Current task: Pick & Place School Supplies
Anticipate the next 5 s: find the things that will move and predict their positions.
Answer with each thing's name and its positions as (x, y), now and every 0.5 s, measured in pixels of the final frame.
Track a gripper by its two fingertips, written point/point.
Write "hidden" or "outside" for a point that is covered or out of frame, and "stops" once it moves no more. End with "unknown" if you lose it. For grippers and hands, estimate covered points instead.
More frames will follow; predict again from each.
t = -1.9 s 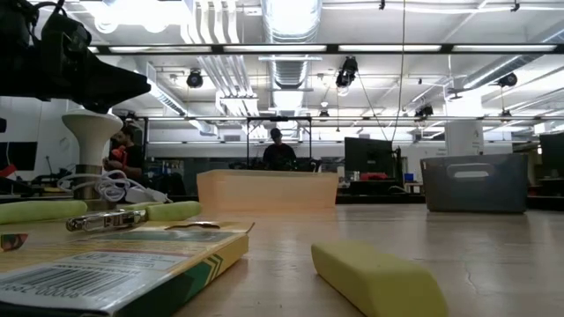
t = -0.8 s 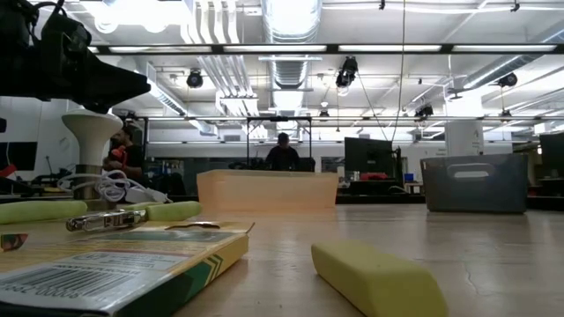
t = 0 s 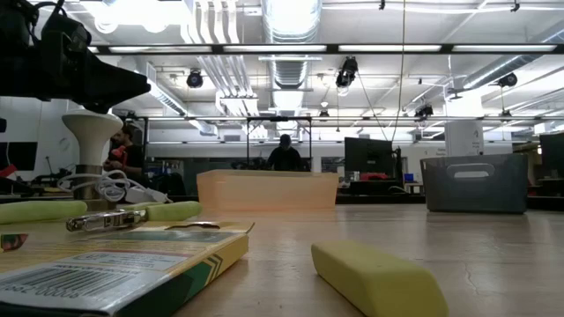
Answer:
robot's right gripper: outside outside outside outside outside outside outside outside outside outside/(559, 57) outside/(401, 13)

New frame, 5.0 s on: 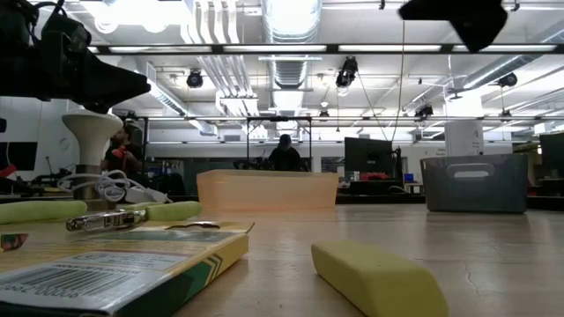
robot's right gripper: outside/(401, 13) (362, 19)/(367, 36) (348, 14)/(354, 33) (334, 6)/(338, 28) (327, 8)/(337, 34) (303, 51)/(304, 67) (292, 44)/(288, 54) (288, 137)/(282, 141) (342, 146)/(308, 152) (350, 181)/(319, 178) (319, 125)/(305, 119)

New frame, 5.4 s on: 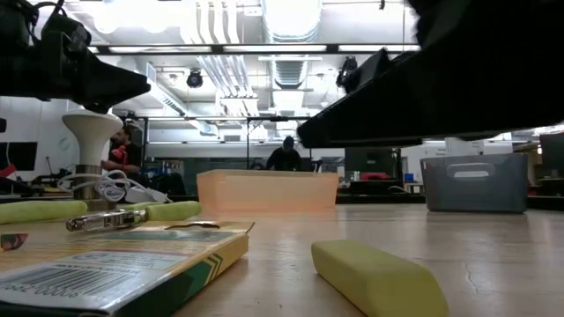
yellow eraser: (377, 282) (378, 282) (381, 281) (392, 279) (406, 275) (413, 274) (424, 278) (431, 281) (431, 281) (438, 281) (440, 281)
robot's right gripper: (328, 124)/(305, 135) (301, 179)/(277, 184) (310, 250)/(284, 237) (334, 263)/(302, 249) (379, 236)/(343, 227) (424, 258)/(377, 245) (532, 223)/(458, 223) (413, 124)/(362, 138) (455, 259)/(377, 235) (527, 306)/(417, 264) (529, 310)/(419, 268)

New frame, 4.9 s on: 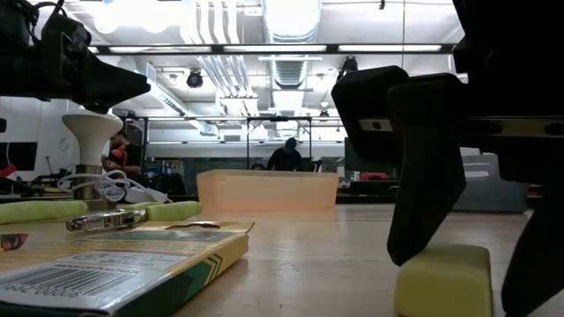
yellow eraser: (444, 282) (425, 278) (420, 277) (401, 193) (389, 143) hidden hidden hidden hidden hidden hidden
robot's right gripper: (531, 311)/(420, 268) (462, 293)/(392, 268) (444, 284)/(402, 269) (432, 227)/(390, 218) (426, 101)/(388, 107) outside/(532, 0) outside outside outside outside outside

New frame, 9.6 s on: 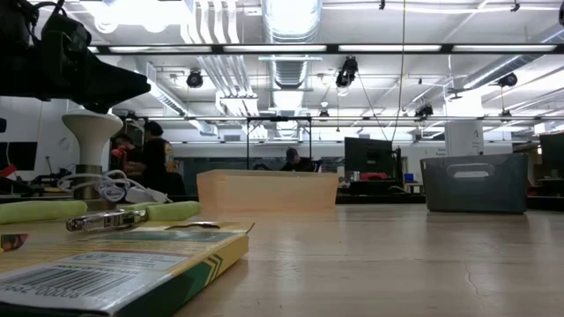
robot's right gripper: outside outside outside outside outside/(503, 3) (455, 28)/(433, 46) (411, 14)/(390, 25) outside outside (382, 14)/(378, 21) (362, 46)/(360, 48)

